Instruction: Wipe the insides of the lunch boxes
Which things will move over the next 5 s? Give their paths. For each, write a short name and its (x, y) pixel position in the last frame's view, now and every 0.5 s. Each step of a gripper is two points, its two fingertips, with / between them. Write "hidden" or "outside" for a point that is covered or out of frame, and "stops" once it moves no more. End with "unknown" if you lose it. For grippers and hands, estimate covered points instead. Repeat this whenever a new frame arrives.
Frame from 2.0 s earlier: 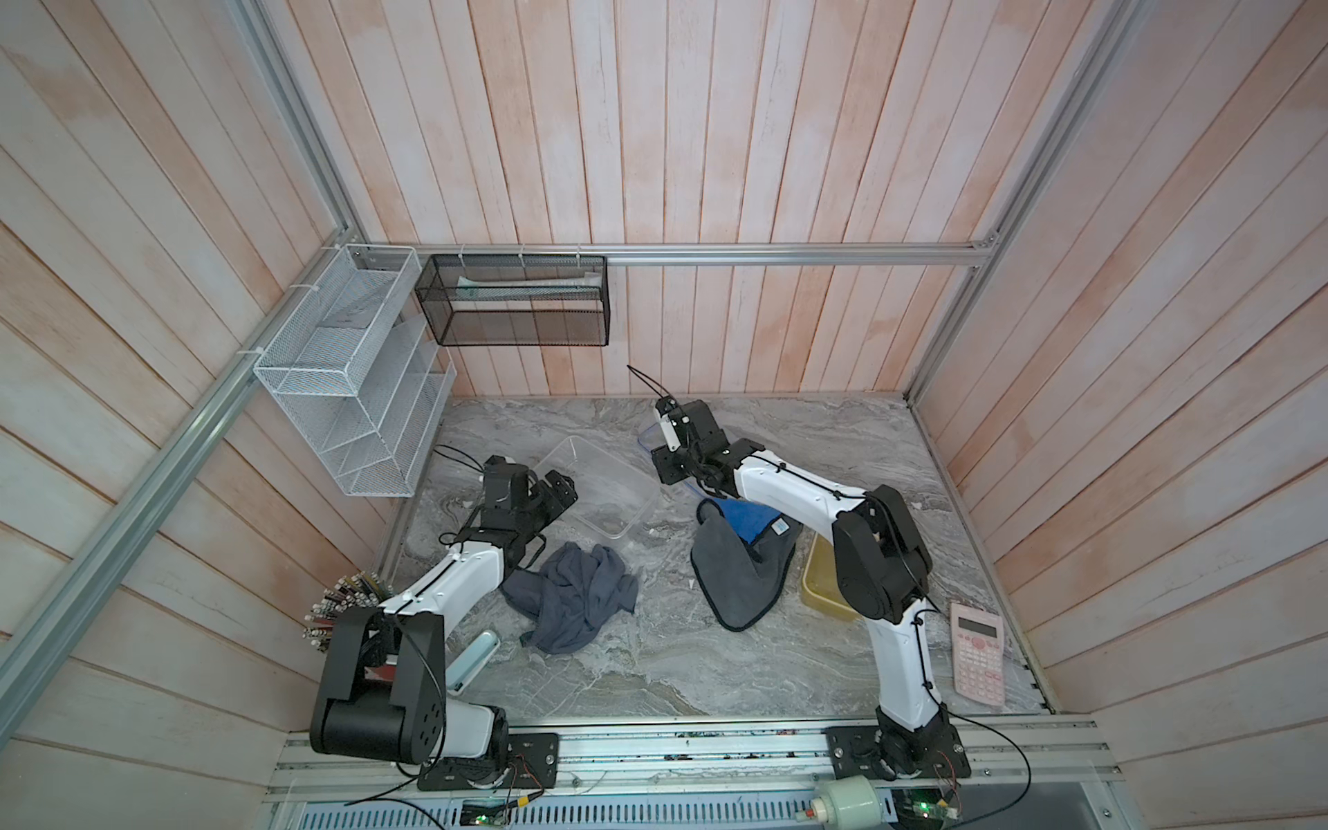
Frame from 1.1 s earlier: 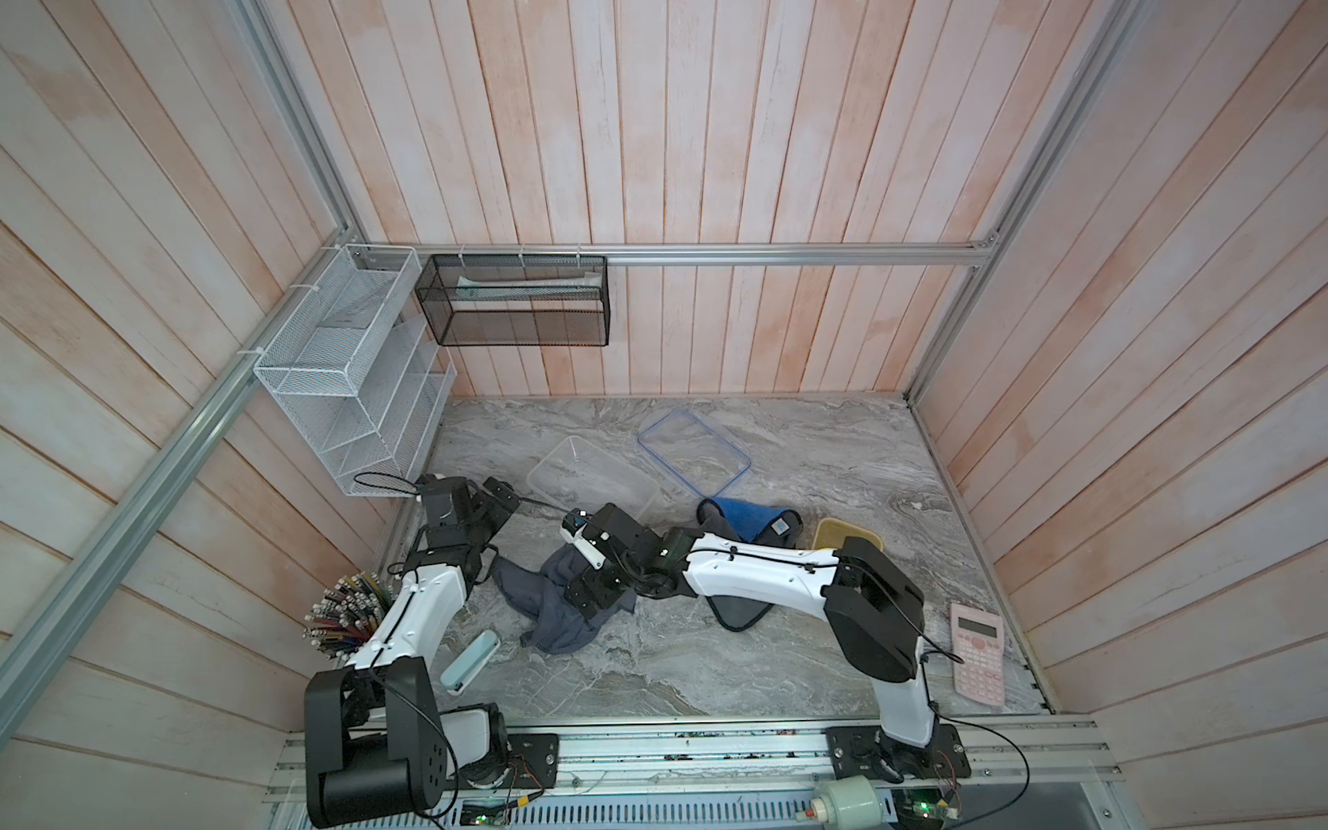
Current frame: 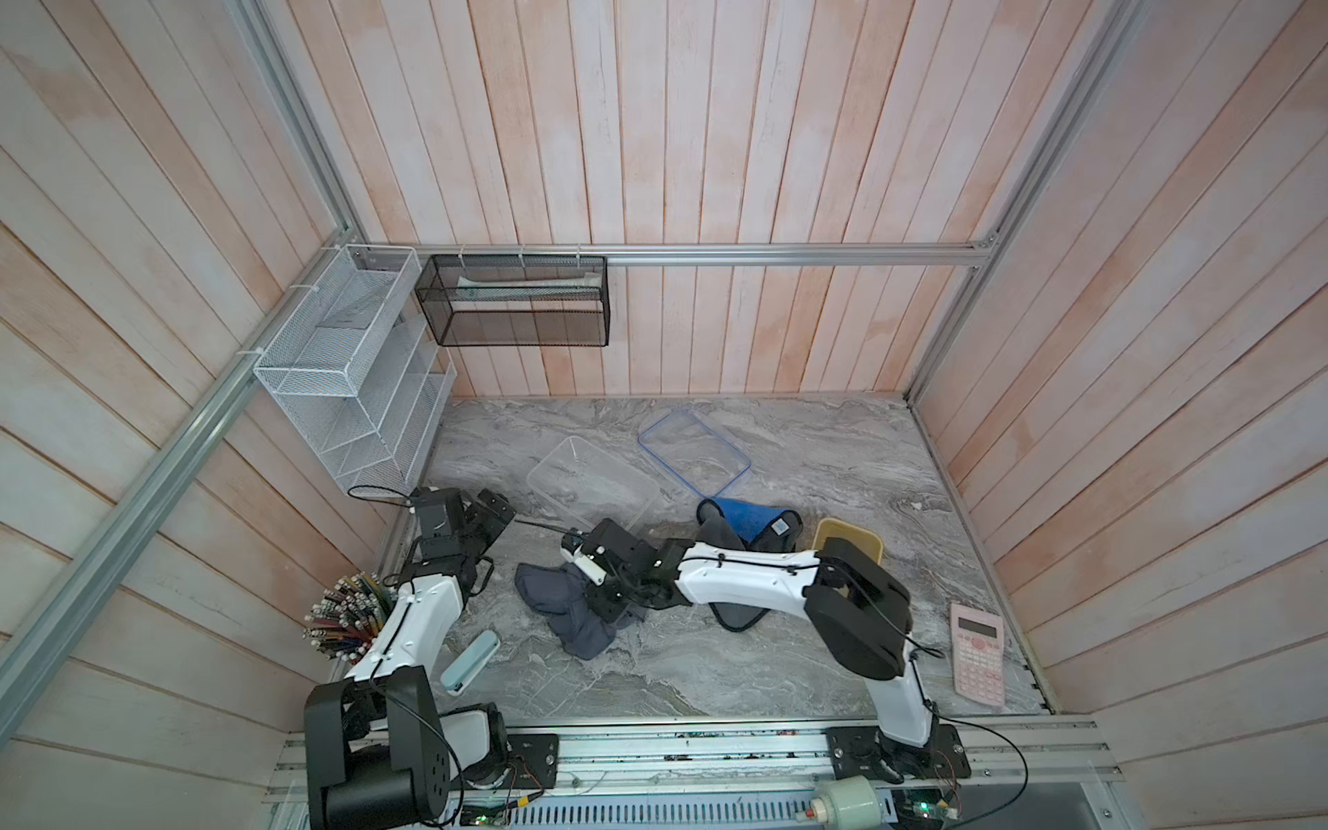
dark grey crumpled cloth: (577, 602) (633, 509) (670, 481) (660, 465) (620, 471) (610, 489) (607, 509) (606, 519) (606, 524) stops
clear lunch box: (593, 486) (595, 486) (600, 486) (608, 488) (608, 500) (606, 504) (606, 508) (608, 512) (609, 516) stops
robot's left gripper: (474, 537)/(504, 499) (535, 526)/(567, 501) (556, 509)/(583, 492) (565, 509)/(578, 503) (567, 503)/(578, 500) (575, 505)/(581, 504) (580, 502)/(581, 501) (576, 501)/(577, 500) (577, 506)/(578, 505) stops
robot's right gripper: (589, 594)/(592, 590) (653, 490)/(657, 487) (683, 473)/(687, 470) (669, 457)/(674, 455) (621, 457)/(626, 455) (603, 482)/(608, 481) (595, 510)/(599, 510) (588, 544)/(592, 543) (606, 554)/(610, 552) (615, 553)/(618, 550) (591, 558)/(595, 556)

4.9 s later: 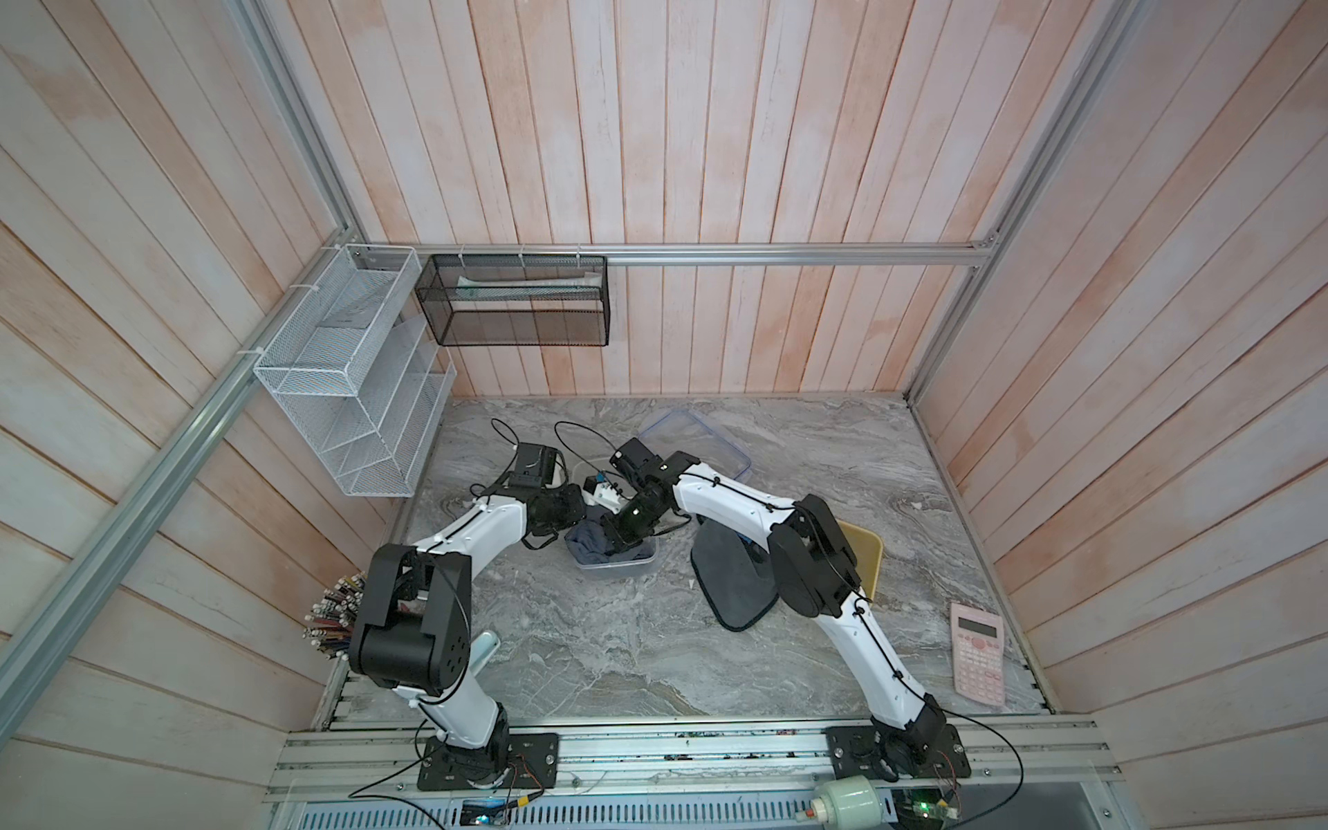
dark grey crumpled cloth: (608, 531) (611, 530) (620, 527) (625, 525) (627, 518) (629, 513) (632, 507) (640, 496) stops
clear lunch box: (610, 525) (612, 521) (620, 517) (625, 517) (628, 513) (631, 508) stops
robot's left gripper: (578, 512)/(578, 512) (571, 511)/(572, 510) (567, 493)/(572, 491) (579, 513)/(593, 507) (590, 523)/(594, 521) (590, 525)/(596, 523) (595, 530)/(597, 530) (605, 532)/(606, 532) stops
robot's right gripper: (594, 559)/(597, 557) (601, 555)/(605, 552) (618, 549)/(622, 546) (620, 542)/(624, 539) (623, 526)/(627, 523) (625, 516)/(630, 514) (624, 511)/(628, 509) (633, 489)/(638, 488) (632, 485)/(637, 484) stops

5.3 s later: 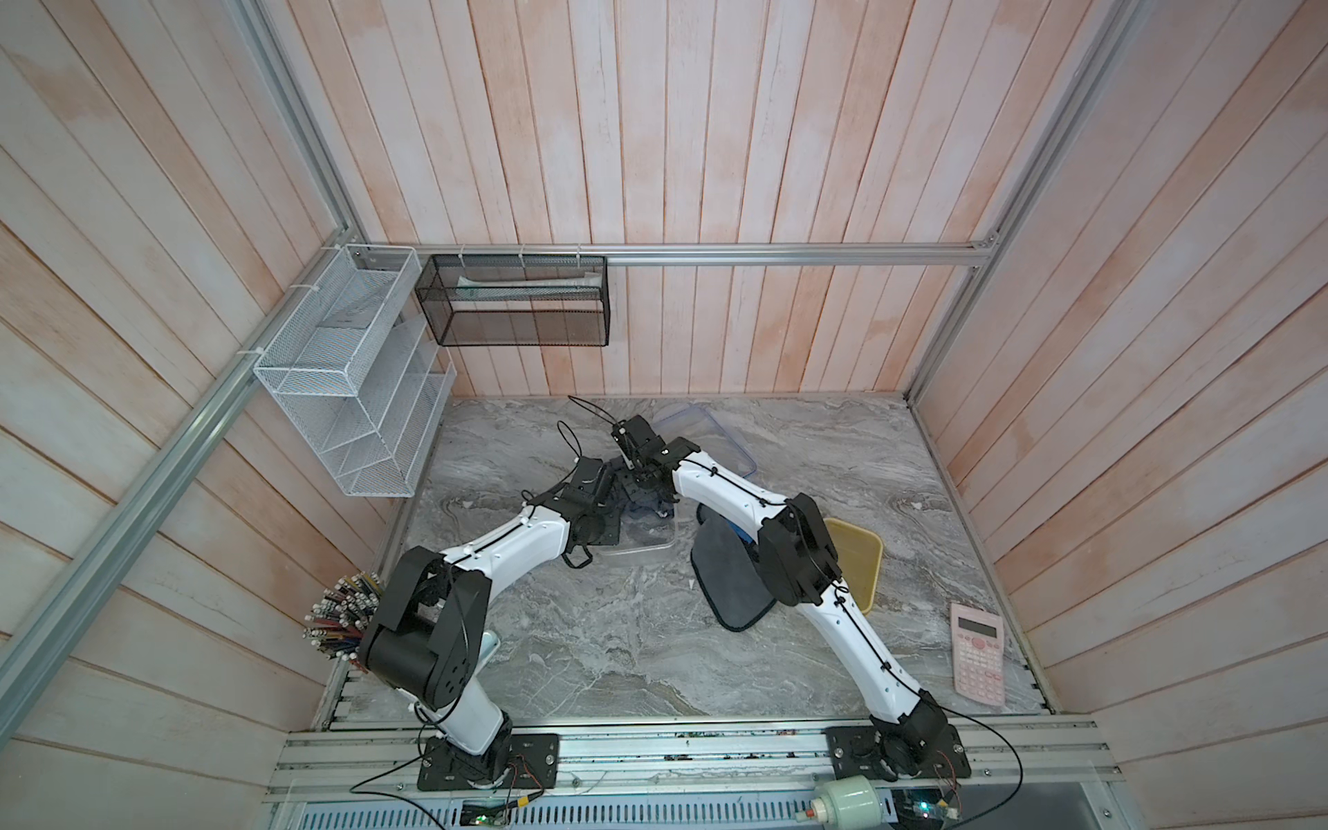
dark grey crumpled cloth: (641, 494) (641, 498) (627, 521) (627, 515) (643, 496) (623, 533) (608, 539) (612, 512) (611, 499) (600, 517) (600, 523)
clear lunch box: (639, 504) (637, 510) (627, 517) (627, 508) (637, 510) (616, 529) (608, 531) (609, 525) (609, 521) stops
robot's left gripper: (601, 530)/(602, 530) (591, 524)/(592, 524) (581, 521)/(582, 521) (581, 517)/(582, 517) (591, 525)/(592, 525) (570, 533)/(571, 533) stops
robot's right gripper: (636, 478)/(640, 476) (648, 491)/(652, 488) (631, 538)/(635, 535) (634, 521)/(638, 518) (655, 484)/(659, 481) (630, 532)/(634, 528) (615, 555)/(618, 551) (617, 481)/(621, 480) (598, 479)/(603, 478) (581, 496)/(585, 496) (582, 537)/(586, 536)

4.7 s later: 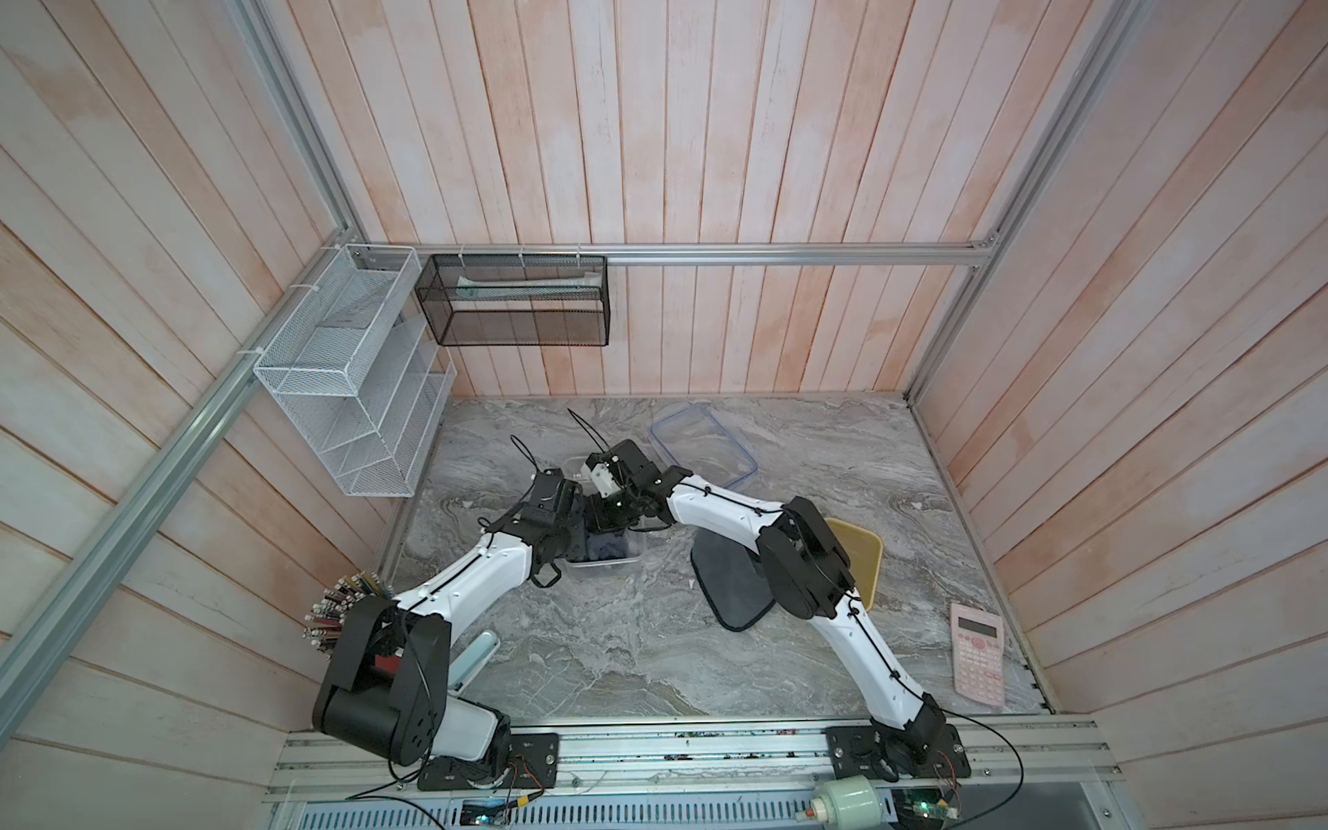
dark grey crumpled cloth: (595, 527) (604, 521) (610, 483) (614, 492) (621, 511) (611, 527) (603, 526) (610, 502) (602, 496) (589, 496) (602, 486)
clear lunch box: (598, 519) (606, 515) (612, 513) (612, 515) (611, 525) (604, 528) (600, 516) (605, 510) (605, 510) (590, 502) (577, 483)
robot's left gripper: (568, 536)/(569, 536) (576, 528)/(577, 528) (580, 535)/(581, 535) (575, 530)/(576, 530) (566, 532)/(567, 532) (559, 531)/(560, 531) (553, 529)/(554, 529) (564, 523)/(565, 523) (573, 526)/(574, 526) (556, 520)/(557, 520) (538, 506)/(539, 506)
robot's right gripper: (576, 528)/(580, 527) (590, 515)/(594, 513) (600, 474)/(604, 471) (615, 470)/(619, 466) (630, 492)/(633, 488) (616, 535)/(619, 531) (606, 547)/(609, 543) (620, 479)/(624, 477) (594, 477)/(598, 476) (575, 493)/(579, 491) (596, 435)/(599, 433)

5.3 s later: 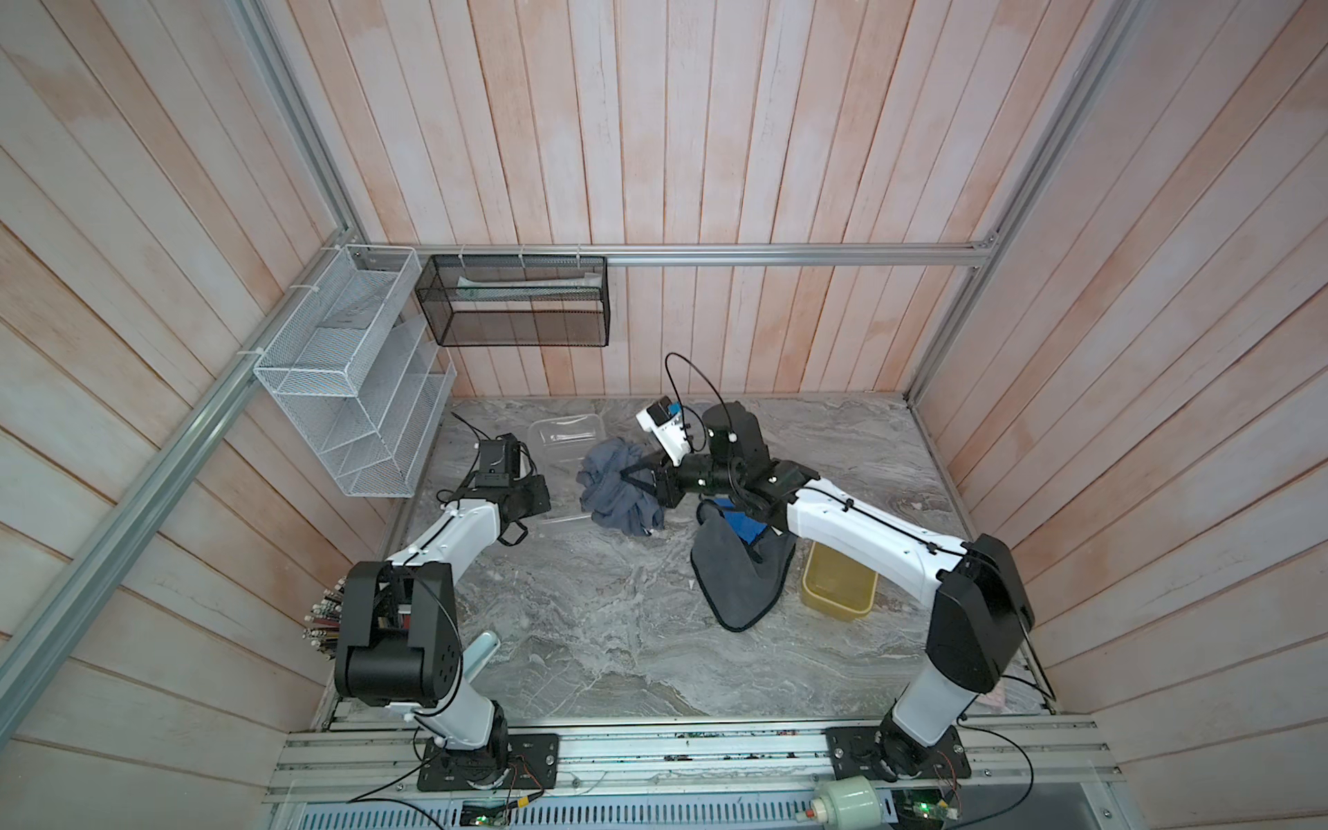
dark grey crumpled cloth: (620, 486) (615, 540) (614, 581) (635, 569) stops
yellow lunch box: (840, 569) (840, 569) (840, 569) (840, 569) (840, 569) (840, 569) (840, 569) (840, 569) (838, 569) (819, 560) (809, 555)
robot's left gripper: (534, 496)/(535, 496) (539, 483)/(539, 483) (541, 492)/(544, 491) (529, 490)/(553, 485) (519, 464)/(565, 457) (522, 470)/(570, 463) (630, 474)/(680, 484) (746, 482)/(790, 501) (791, 534)/(830, 553) (785, 540)/(818, 551) (771, 528)/(803, 534)
robot's right gripper: (621, 474)/(624, 471) (617, 582)/(621, 579) (599, 576)/(611, 563) (608, 557)/(637, 522) (628, 519)/(661, 485) (619, 525)/(649, 497) (754, 482)/(792, 479) (861, 511)/(888, 531) (859, 542)/(879, 566) (839, 548)/(848, 564) (828, 529)/(834, 544)

